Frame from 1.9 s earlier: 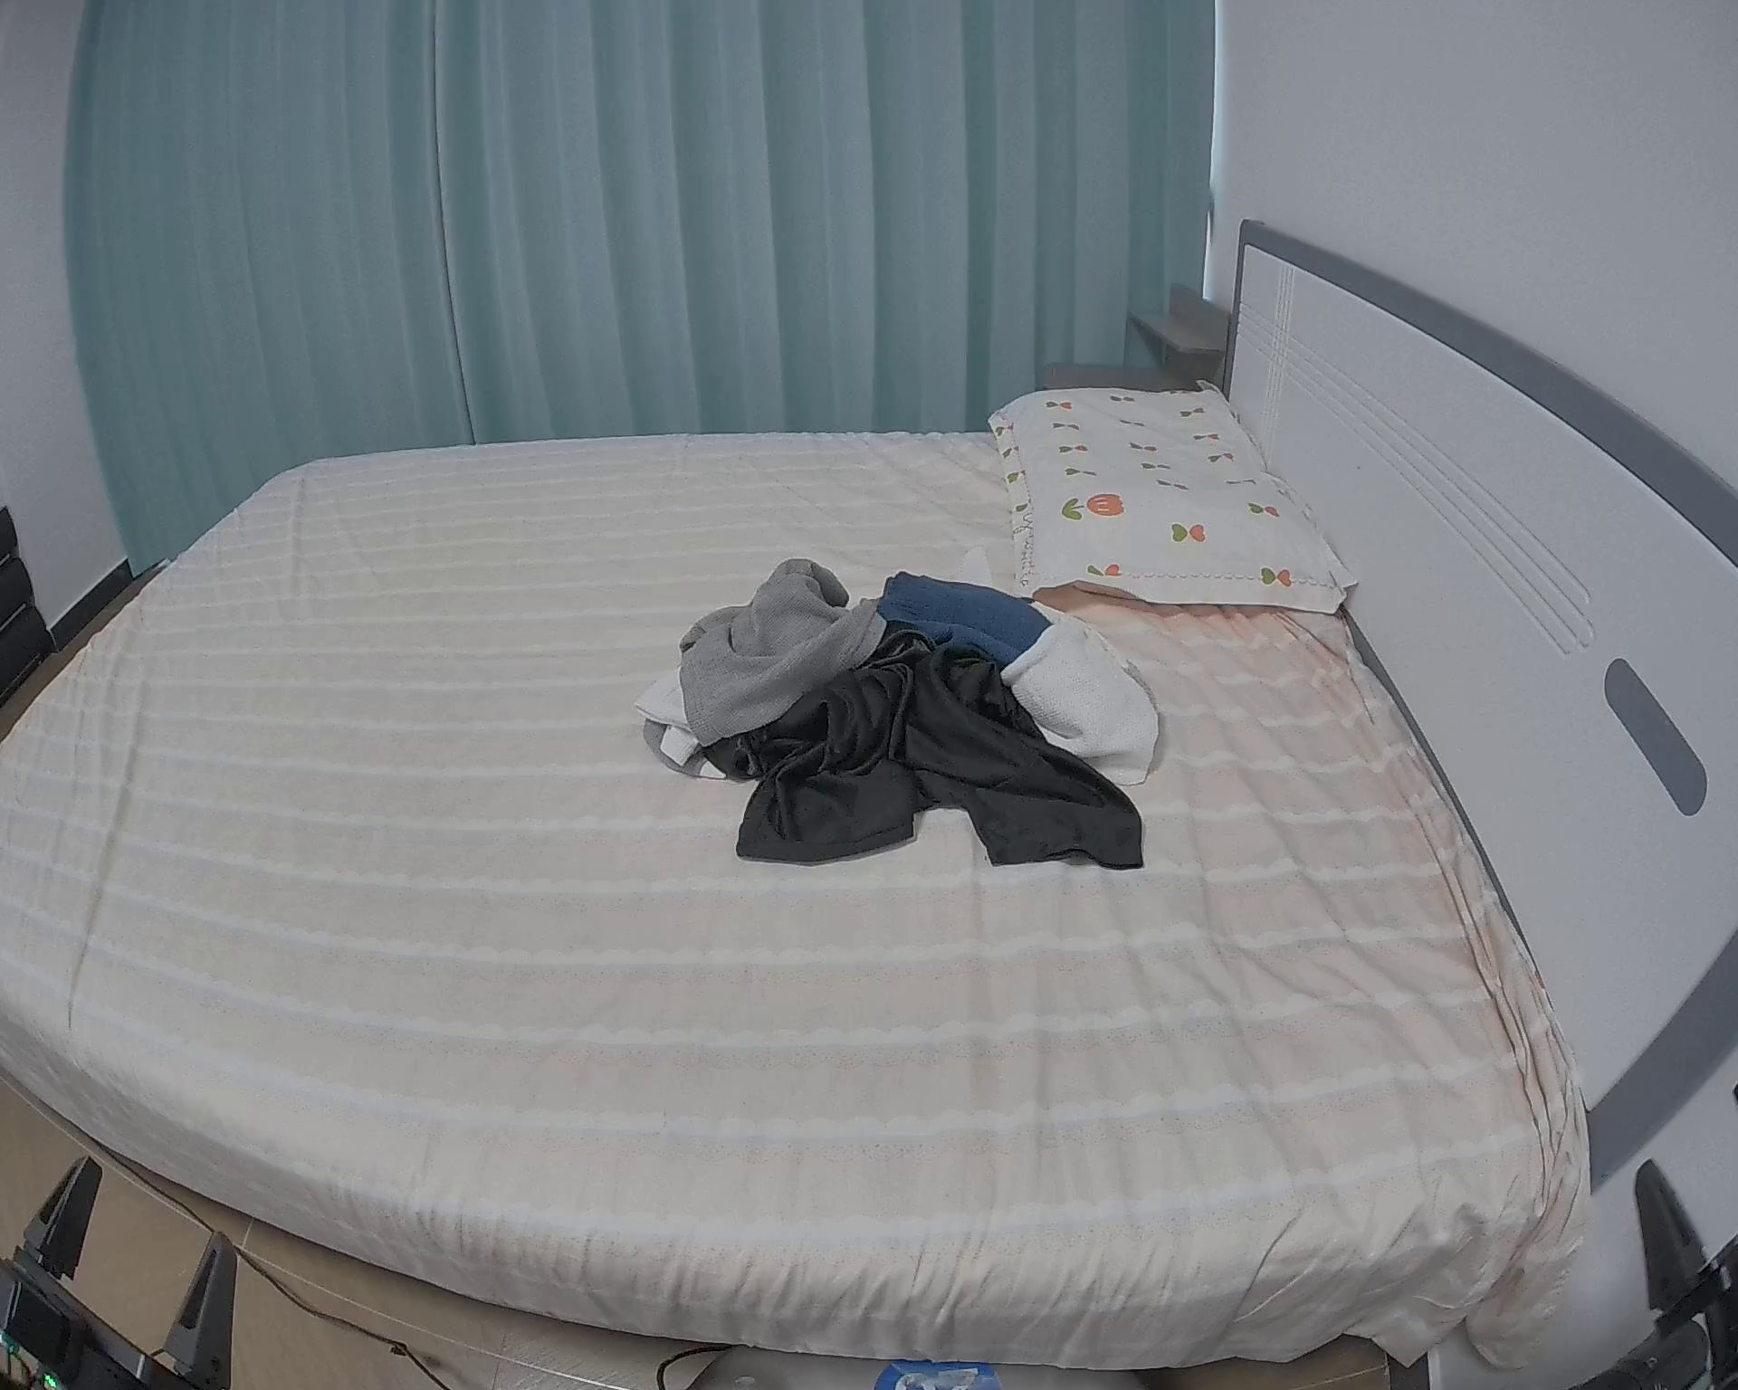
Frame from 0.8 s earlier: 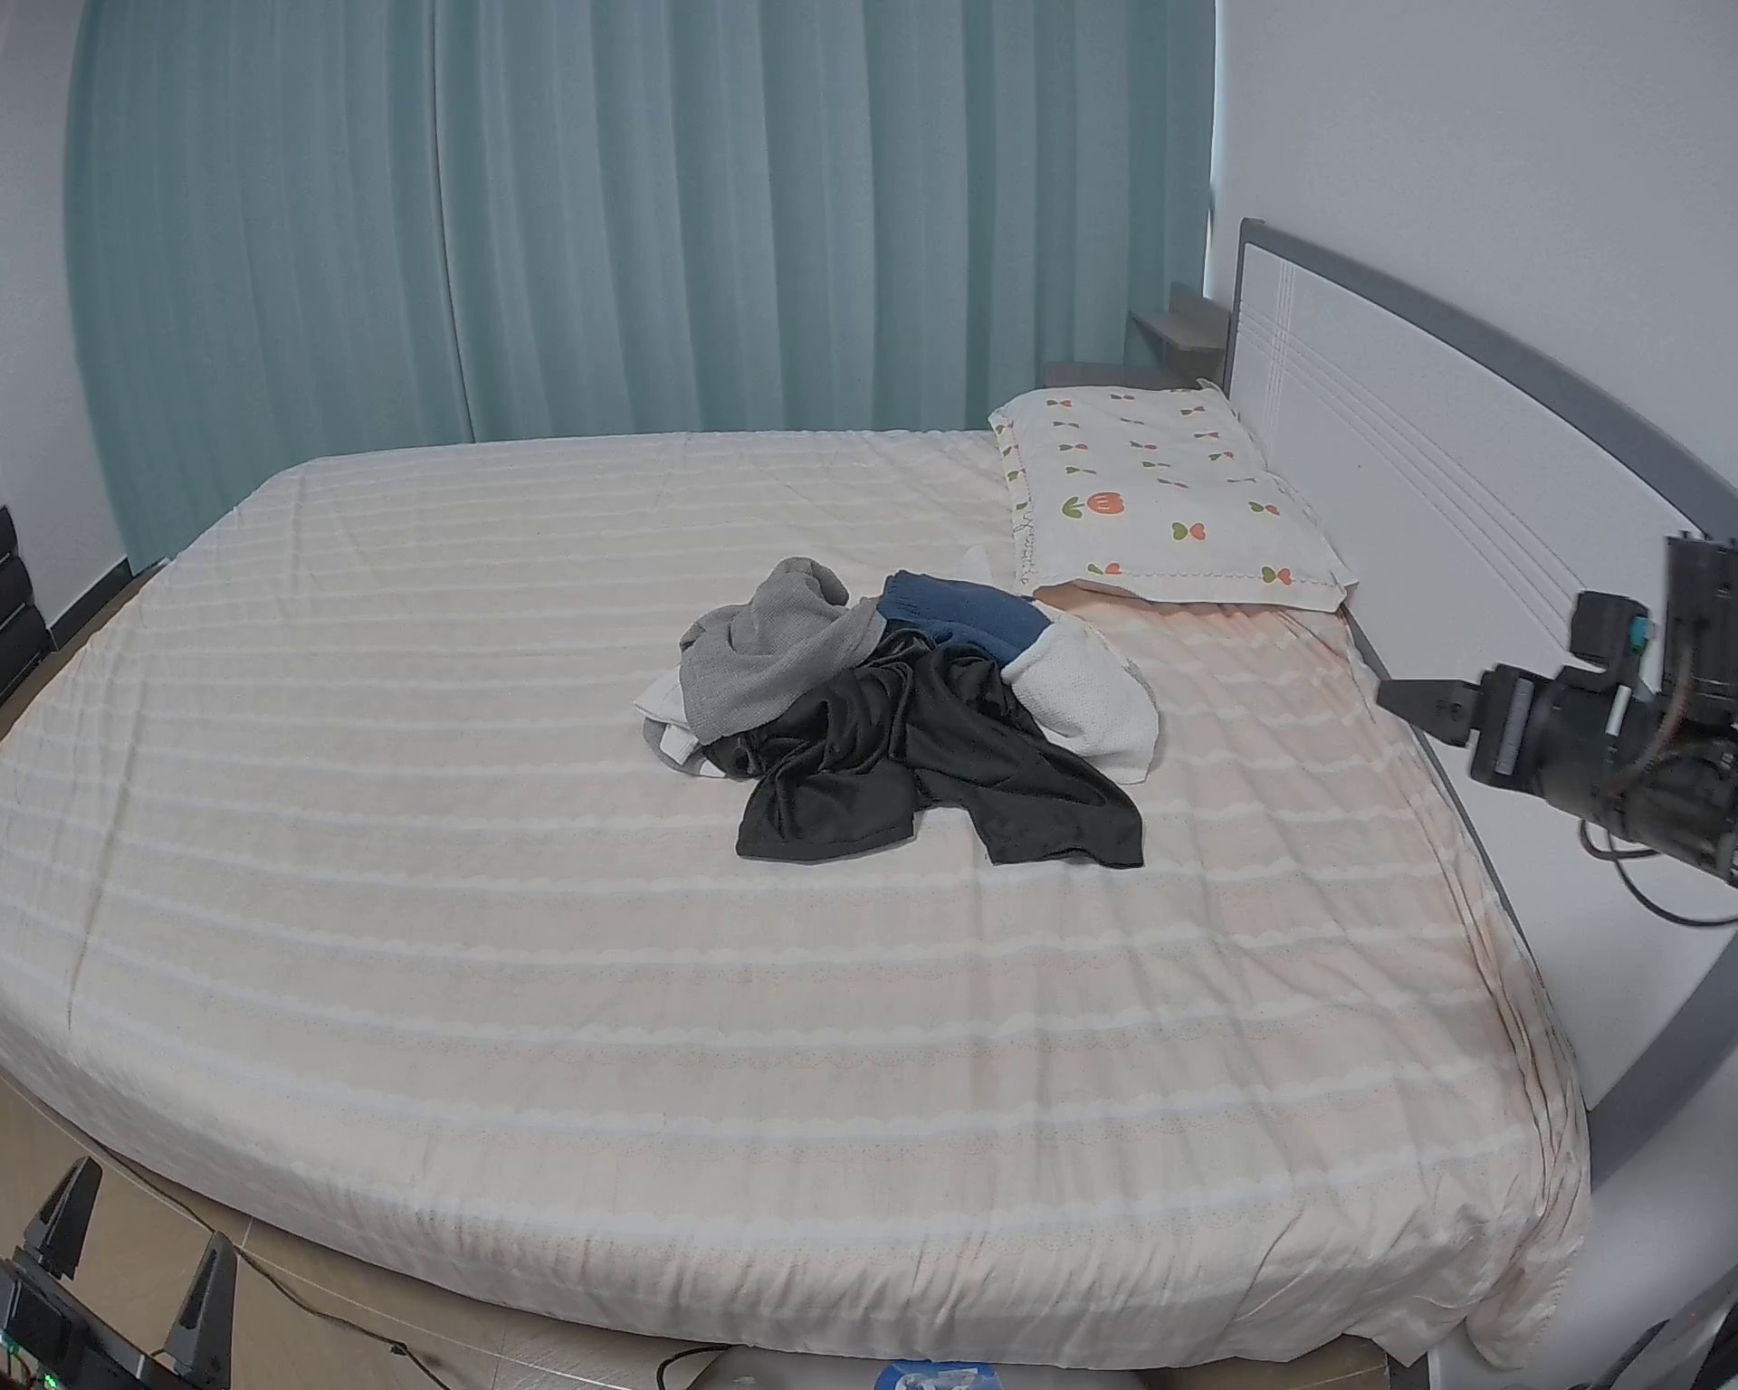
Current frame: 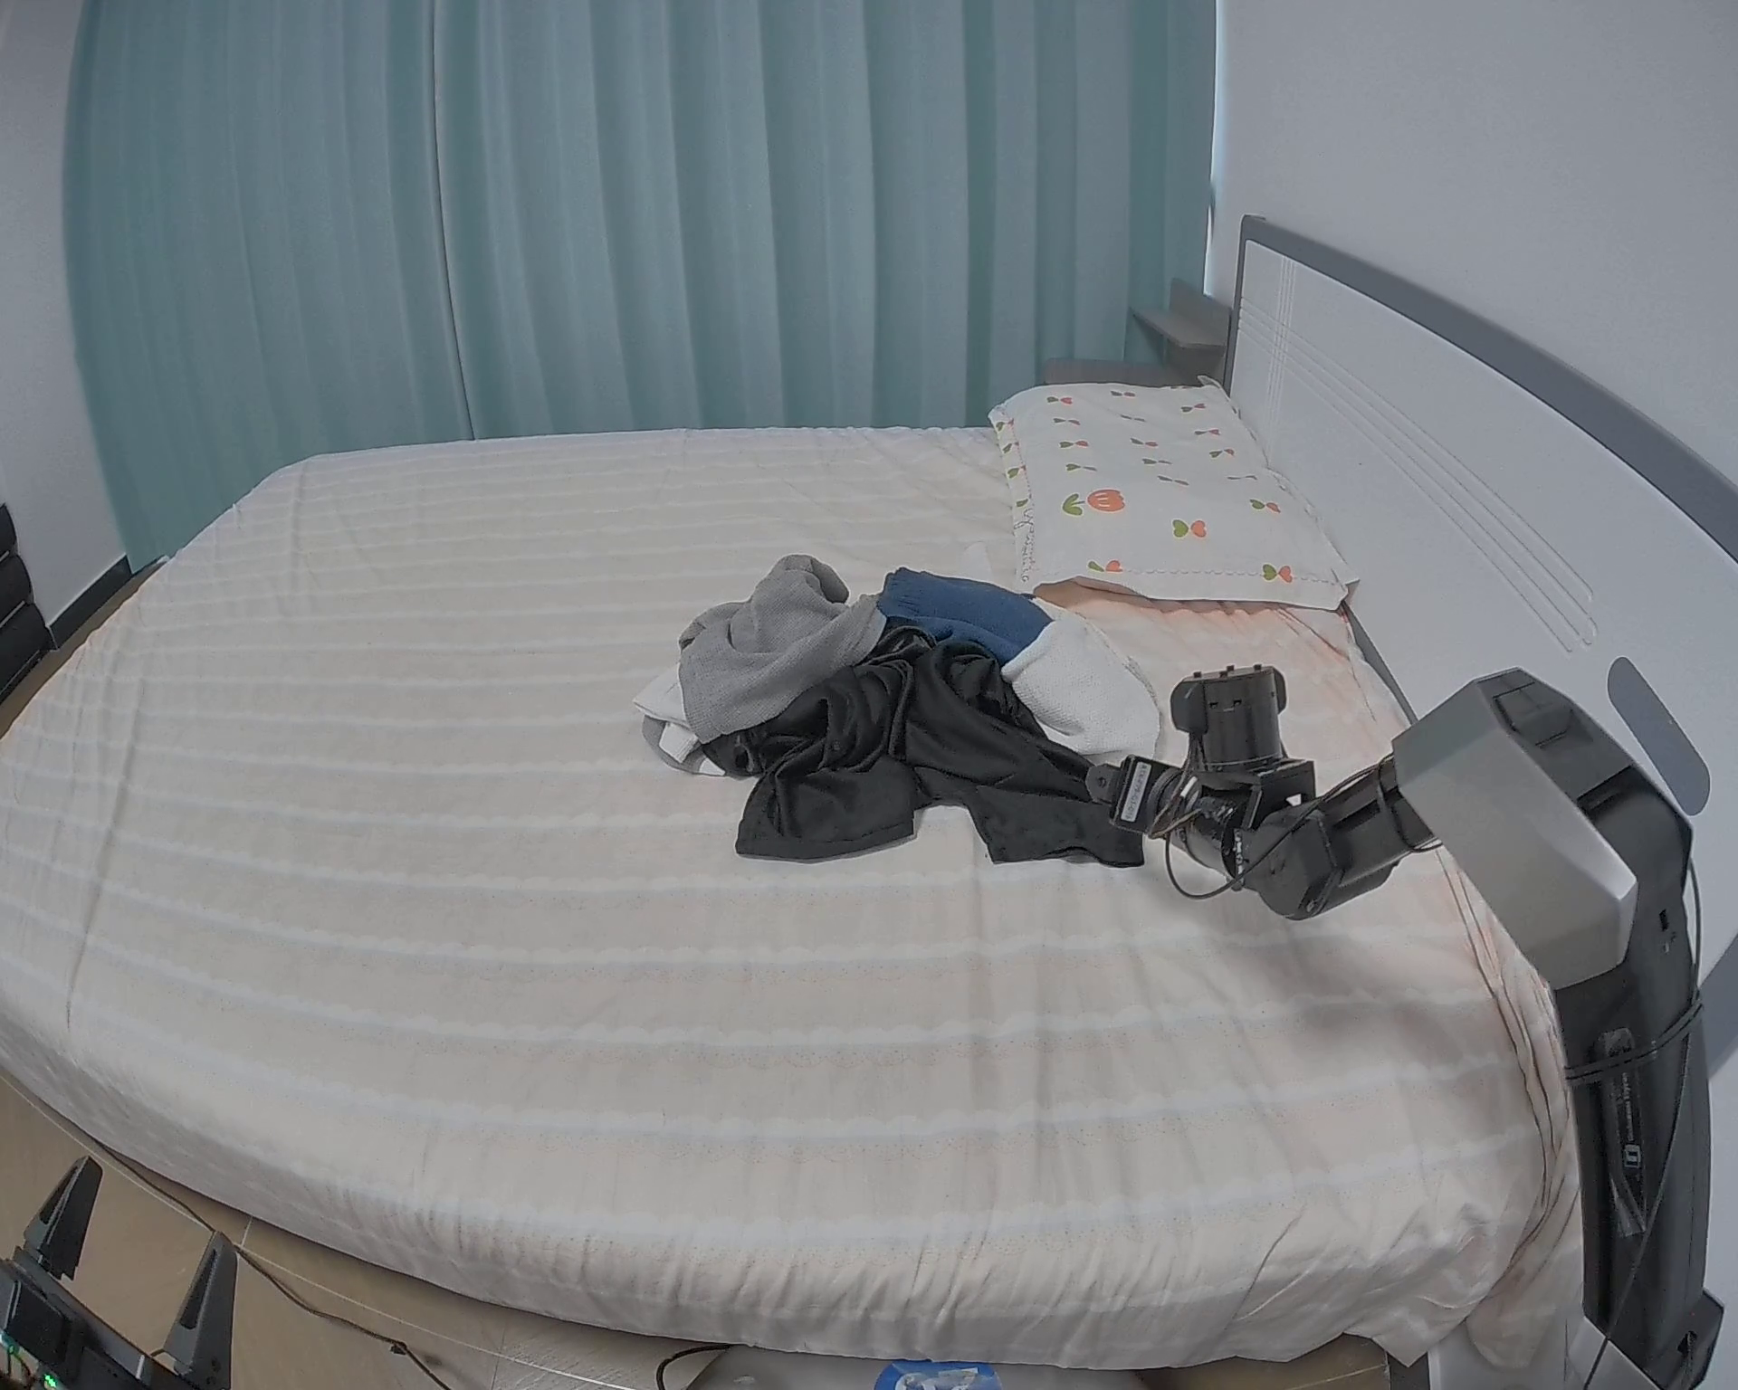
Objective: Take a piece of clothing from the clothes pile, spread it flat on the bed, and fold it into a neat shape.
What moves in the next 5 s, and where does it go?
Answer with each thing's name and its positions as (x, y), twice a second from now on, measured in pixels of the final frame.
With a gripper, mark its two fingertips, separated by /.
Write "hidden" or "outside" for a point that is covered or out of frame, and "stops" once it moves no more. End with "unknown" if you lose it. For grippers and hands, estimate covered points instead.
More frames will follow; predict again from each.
black T-shirt: (929, 757) (929, 757) (929, 759) (929, 760) (931, 774) (986, 839) (1035, 929) (1036, 926) (1036, 923) (1037, 920) (1046, 912)
robot's left gripper: (95, 1162)/(220, 1235) (95, 1162)/(220, 1235) (94, 1161)/(219, 1235) (95, 1162)/(220, 1235) (95, 1162)/(220, 1235) (95, 1162)/(220, 1236) (47, 1116)/(161, 1194) (93, 1044)/(216, 1138) (206, 1005)/(333, 1095) (464, 983)/(607, 1041) (689, 995)/(829, 1028)
robot's right gripper: (1102, 764)/(1204, 794) (1065, 795)/(1160, 831) (1066, 811)/(1136, 839) (1102, 824)/(1108, 826) (1134, 863)/(1140, 866) (1224, 873)/(1230, 876) (1309, 991)/(1312, 992) (1315, 994)/(1317, 995) (1318, 983)/(1320, 984) (1332, 949)/(1334, 950) (1360, 912)/(1362, 915)

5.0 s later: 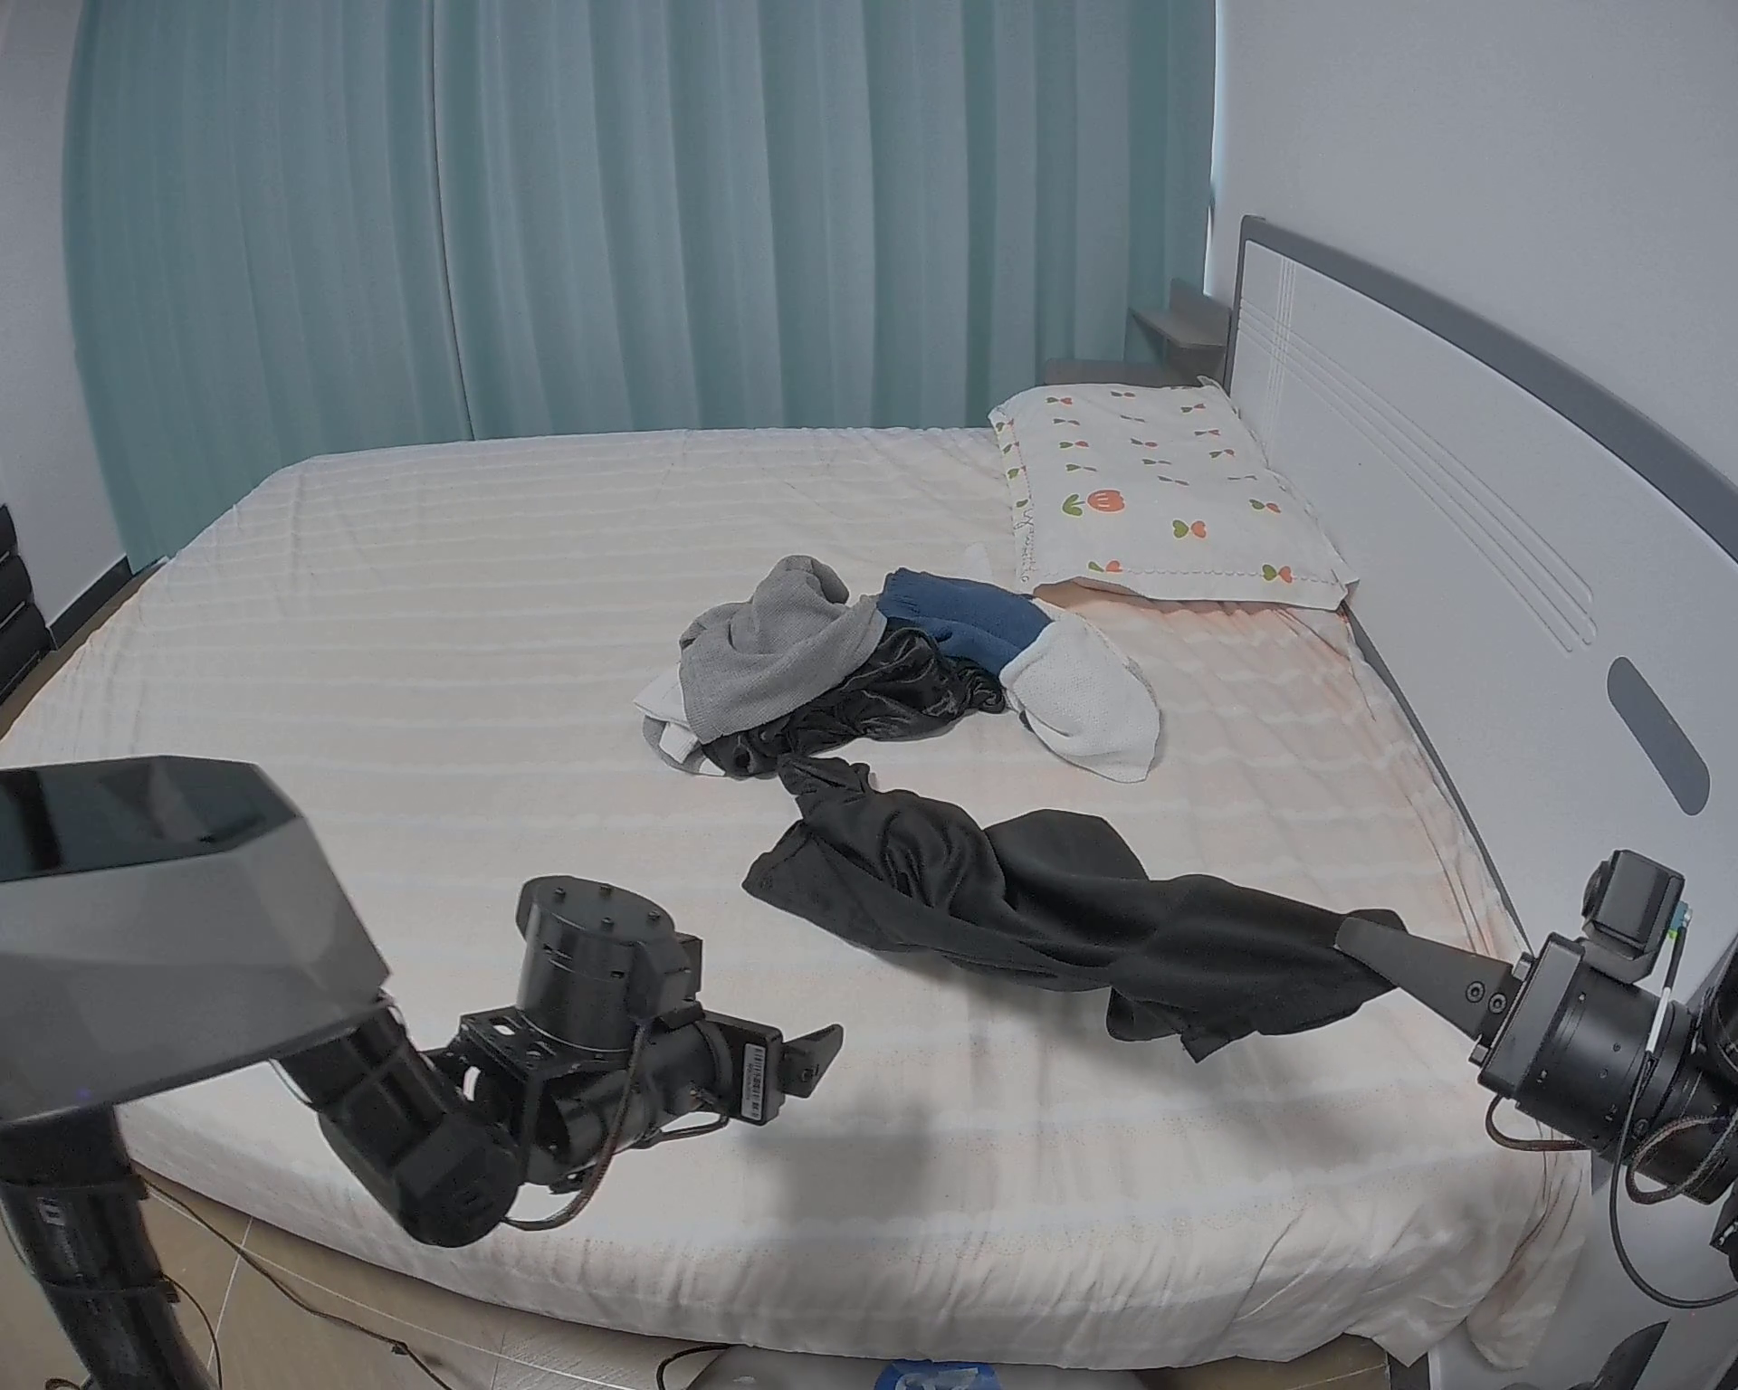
black T-shirt: (1046, 912) (1048, 909) (1073, 885) (1113, 844) (1113, 831) (1113, 828) (1111, 843) (1113, 823) stops
robot's left gripper: (689, 995)/(829, 1028) (757, 972)/(884, 981) (759, 922)/(880, 923) (752, 931)/(873, 948) (774, 889)/(894, 924) (814, 893)/(857, 903) (775, 908)/(782, 909) (788, 924)/(795, 924) (790, 957)/(919, 980) (800, 918)/(921, 947) (821, 911)/(836, 913)
robot's right gripper: (1360, 912)/(1362, 915) (1365, 895)/(1367, 898) (1381, 763)/(1382, 767) (1396, 618)/(1397, 624) (1365, 574)/(1366, 580) (1349, 573)/(1351, 580) (1359, 590)/(1361, 596) (1358, 555)/(1361, 561) (1325, 541)/(1327, 548) stops

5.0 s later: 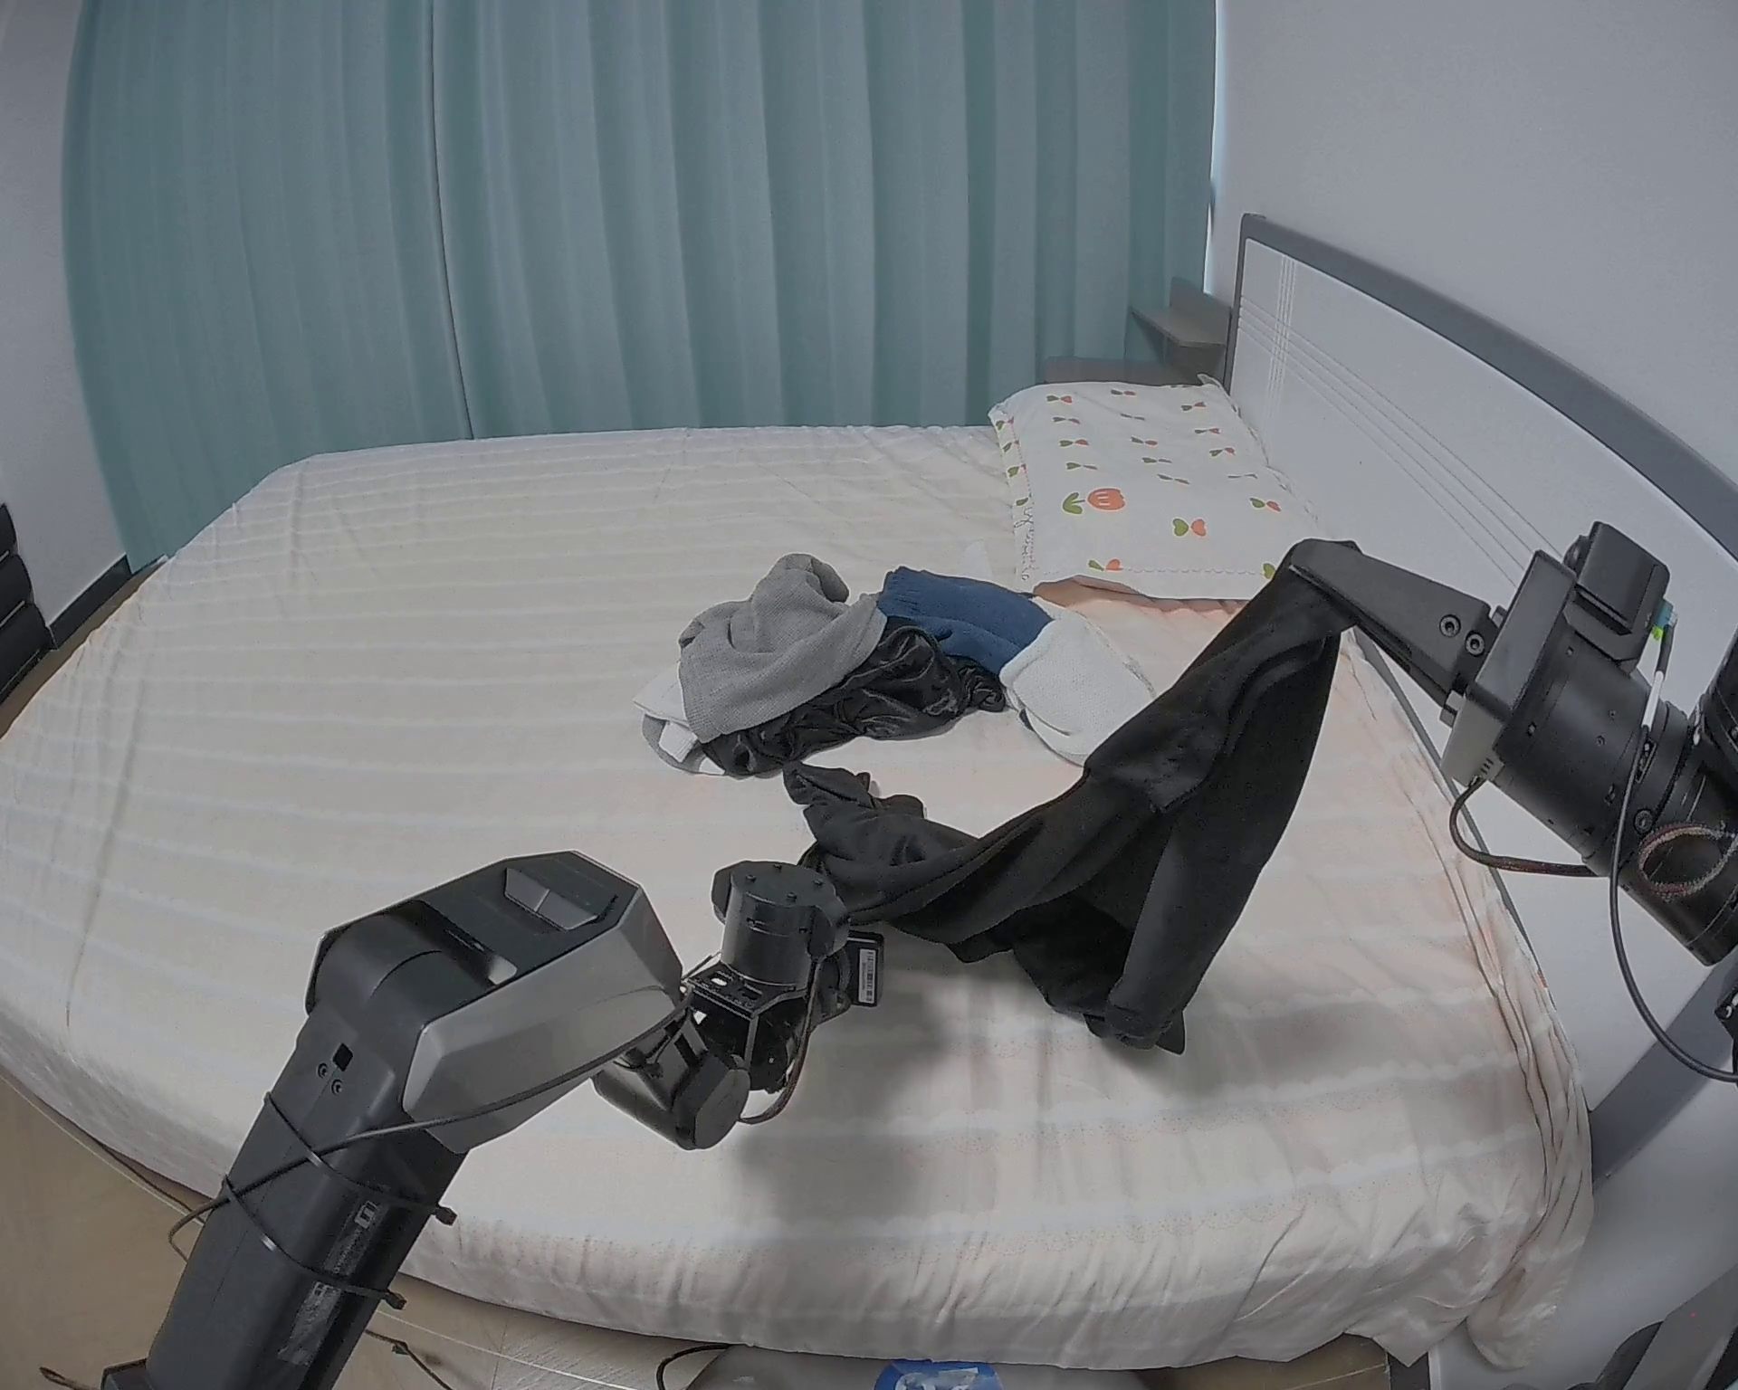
black T-shirt: (1116, 825) (1075, 877) (1018, 945) (996, 975) (975, 990) (964, 982) (969, 979) (1010, 975) (1029, 990) (1036, 998) (1039, 1003)
robot's left gripper: (821, 911)/(836, 913) (764, 914)/(772, 914) (682, 949)/(691, 947) (681, 980)/(689, 976) (692, 1007)/(699, 1001) (705, 1037)/(712, 1031) (686, 1017)/(692, 1011) (646, 969)/(651, 962) (627, 998)/(633, 991) stops
robot's right gripper: (1319, 531)/(1320, 538) (1303, 584)/(1305, 590) (1254, 676)/(1257, 681) (1251, 773)/(1254, 777) (1257, 826)/(1259, 832) (1250, 862)/(1253, 867) (1253, 866)/(1256, 871) (1266, 783)/(1269, 788) (1265, 771)/(1268, 776) stops

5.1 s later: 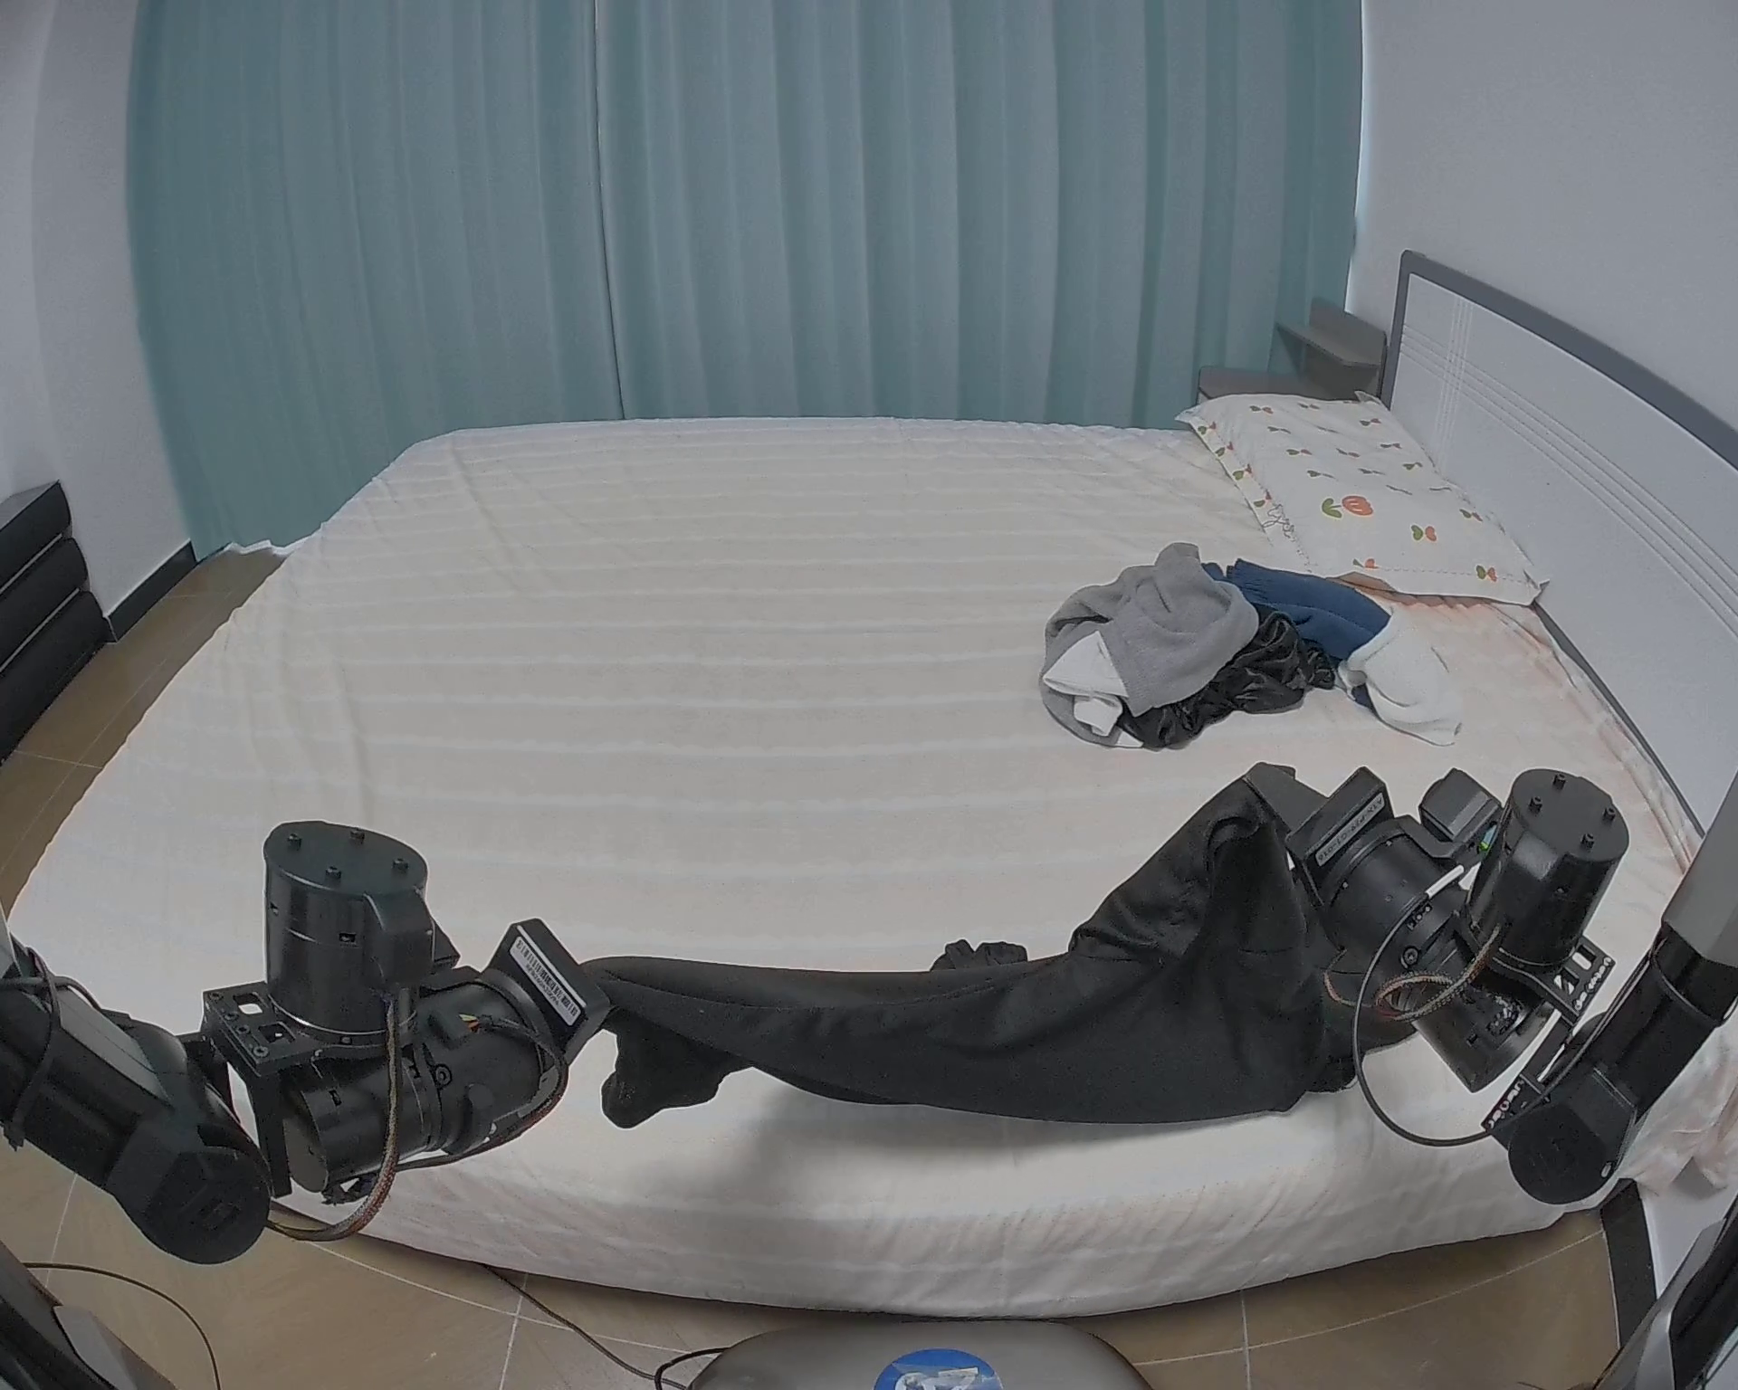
black T-shirt: (1040, 1005) (1043, 1007) (1051, 999) (1059, 991) (1048, 955) (1033, 845) (1026, 793) (1025, 779) (1021, 794) (1005, 921) (993, 1015)
robot's left gripper: (626, 993)/(631, 986) (627, 994)/(632, 987) (633, 1002)/(638, 995) (659, 1031)/(664, 1024) (653, 1036)/(660, 1030) (579, 893)/(585, 885) (518, 594)/(523, 584) (579, 589)/(585, 580) (644, 612)/(649, 604) (700, 686)/(705, 679) (718, 806)/(734, 781)
robot's right gripper: (1265, 761)/(1267, 767) (1267, 762)/(1269, 768) (1274, 802)/(1278, 807) (1294, 797)/(1297, 802) (1359, 747)/(1362, 751) (1515, 553)/(1516, 560) (1579, 143)/(1581, 153) (1451, 166)/(1454, 174) (1371, 267)/(1375, 274) (1273, 424)/(1277, 429) (1192, 582)/(1223, 610)

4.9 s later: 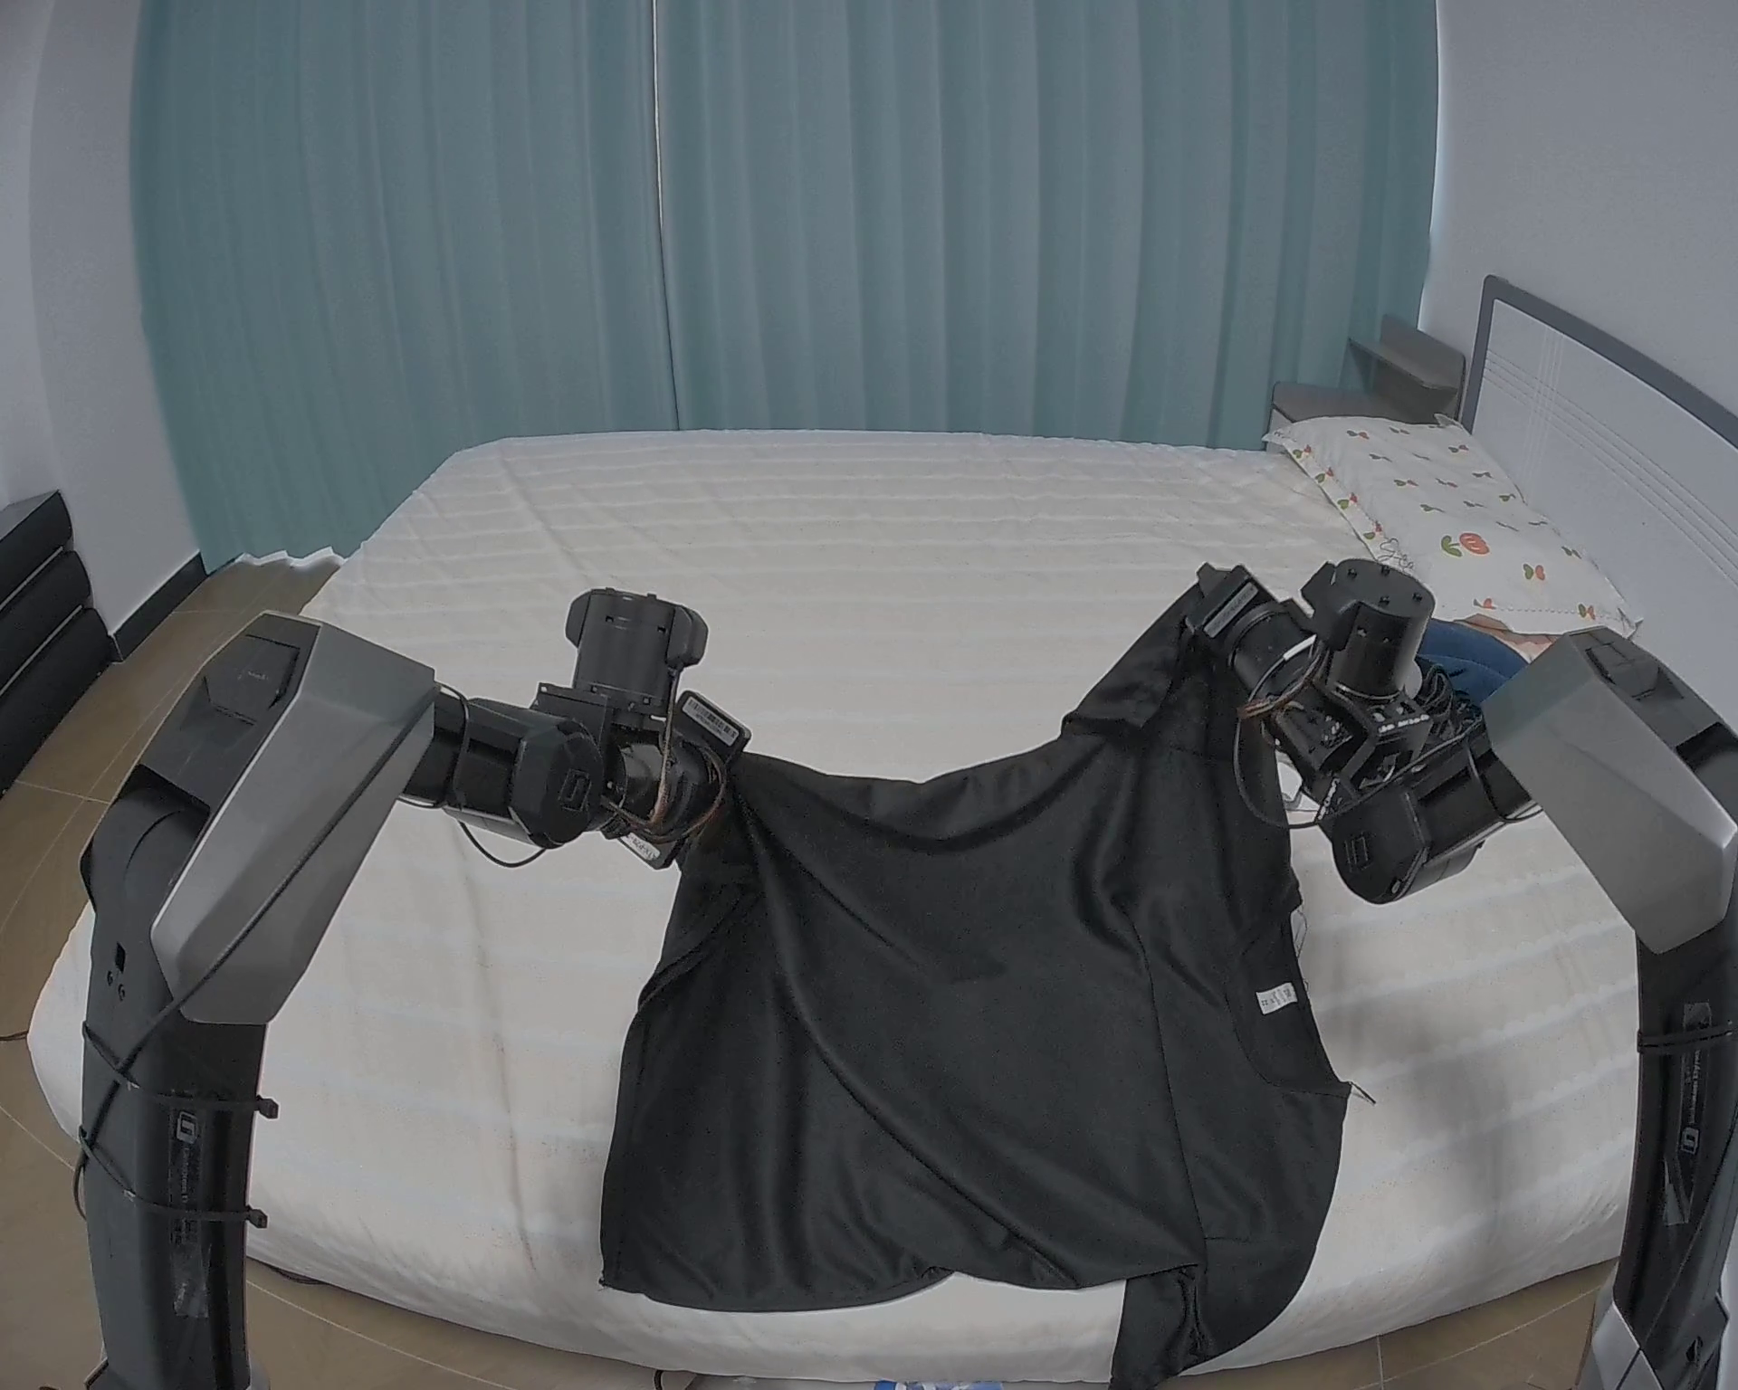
black T-shirt: (994, 1010) (987, 1036) (980, 1062) (980, 1062) (980, 1062) (977, 1046) (971, 1009) (969, 985) stops
robot's left gripper: (720, 782)/(725, 775) (671, 929)/(748, 836) (601, 892)/(675, 804) (601, 949)/(676, 857) (593, 1057)/(668, 958) (597, 1120)/(679, 1024) (601, 1127)/(684, 1031) (616, 1130)/(709, 1045) (609, 1164)/(713, 1094) (655, 1144)/(661, 1141) (617, 1158)/(623, 1156)
robot's right gripper: (1214, 563)/(1223, 572) (1153, 688)/(1236, 742) (1245, 665)/(1320, 724) (1254, 801)/(1326, 857) (1300, 897)/(1359, 966) (1304, 1003)/(1349, 1081) (1291, 1033)/(1339, 1109) (1282, 1039)/(1332, 1113) (1275, 1048)/(1326, 1121) (1265, 1060)/(1322, 1126) (1234, 1043)/(1297, 1103)

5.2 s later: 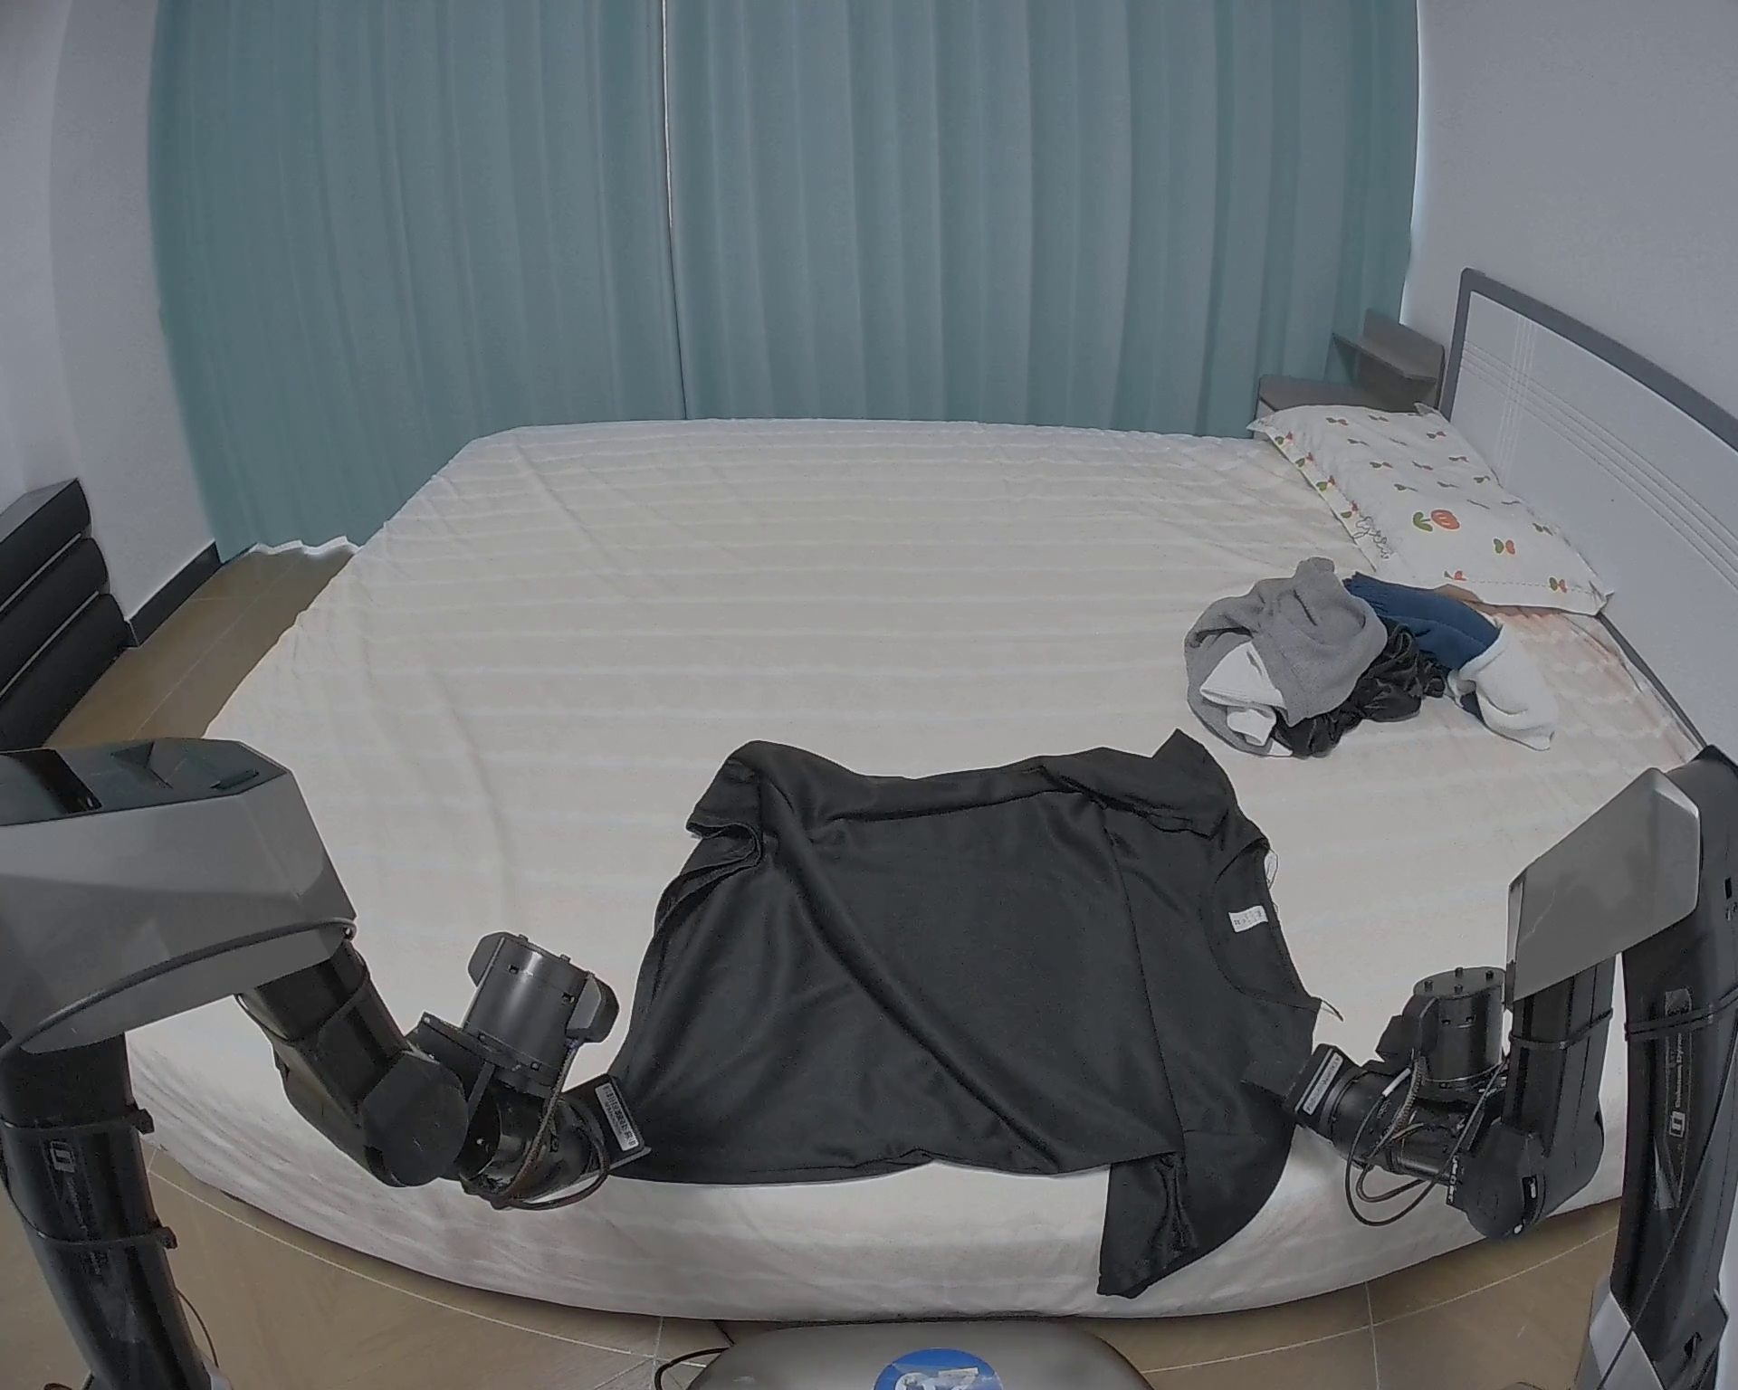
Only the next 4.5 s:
black T-shirt: (969, 980) (965, 987) (958, 995) (955, 1002) (951, 1005) (951, 1008) (954, 1028) (956, 1059) stops
robot's left gripper: (604, 1150)/(610, 1148) (555, 1176)/(562, 1174) (510, 1194)/(517, 1192) (505, 1217)/(512, 1216) (465, 1208)/(581, 1189) (494, 1139)/(606, 1076) (535, 1093)/(632, 1004) (573, 1003)/(650, 897) (624, 919)/(693, 821) (636, 919)/(706, 832)
robot's right gripper: (1251, 1058)/(1295, 1093) (1333, 1074)/(1337, 1076) (1378, 1023)/(1381, 1026) (1375, 1031)/(1378, 1034) (1336, 1013)/(1390, 1071) (1376, 927)/(1403, 1011) (1369, 927)/(1390, 1016) (1358, 940)/(1381, 1027) stops

